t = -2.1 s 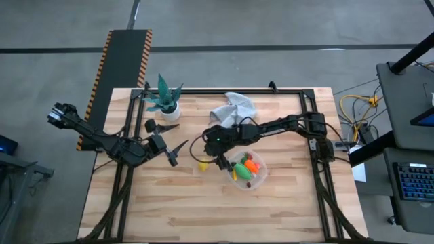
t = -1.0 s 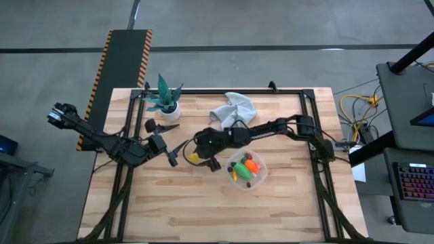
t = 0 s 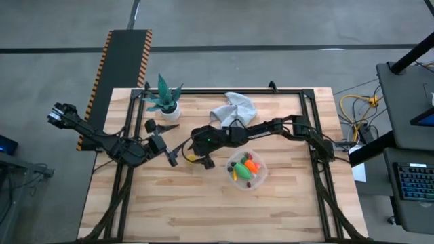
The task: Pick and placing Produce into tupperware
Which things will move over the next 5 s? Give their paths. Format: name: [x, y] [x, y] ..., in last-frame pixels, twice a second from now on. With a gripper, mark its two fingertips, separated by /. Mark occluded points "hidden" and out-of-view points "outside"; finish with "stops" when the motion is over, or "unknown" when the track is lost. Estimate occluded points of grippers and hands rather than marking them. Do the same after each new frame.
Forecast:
robot's right gripper: [191, 161]/[188, 151] [189, 163]/[186, 152] [189, 163]/[187, 153] [192, 160]/[190, 151] [192, 159]/[190, 152] [194, 156]/[192, 149] [202, 150]/[201, 142] [226, 158]/[225, 150] [248, 167]/[249, 160] [250, 177]/[251, 170] [249, 180]/[249, 168]

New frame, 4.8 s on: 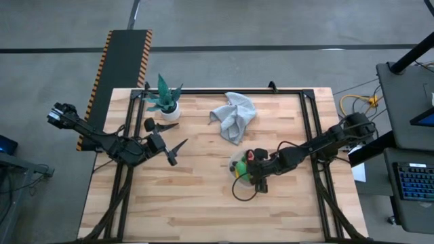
robot's left gripper: [178, 124]/[186, 138] [178, 124]/[186, 138] [181, 126]/[187, 142] [165, 127]/[166, 140] [148, 147]/[148, 147] [141, 135]/[141, 135] [155, 150]/[155, 150] [167, 153]/[167, 153] [171, 142]/[171, 142] [169, 138]/[169, 138] [169, 137]/[169, 137]
robot's right gripper: [250, 179]/[250, 170] [245, 180]/[245, 167] [228, 161]/[228, 148] [249, 132]/[249, 129] [279, 112]/[279, 112] [280, 114]/[280, 114] [275, 116]/[275, 116] [270, 119]/[270, 119] [274, 118]/[274, 118] [274, 141]/[274, 141] [279, 138]/[279, 138]

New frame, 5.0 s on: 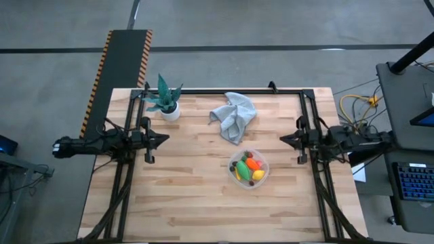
robot's left gripper: [169, 137]/[169, 137] [171, 141]/[171, 141] [172, 148]/[172, 148] stops
robot's right gripper: [279, 138]/[279, 138] [276, 142]/[276, 142] [275, 145]/[275, 145] [275, 145]/[275, 145] [275, 146]/[275, 146] [275, 146]/[275, 146] [275, 146]/[275, 146] stops

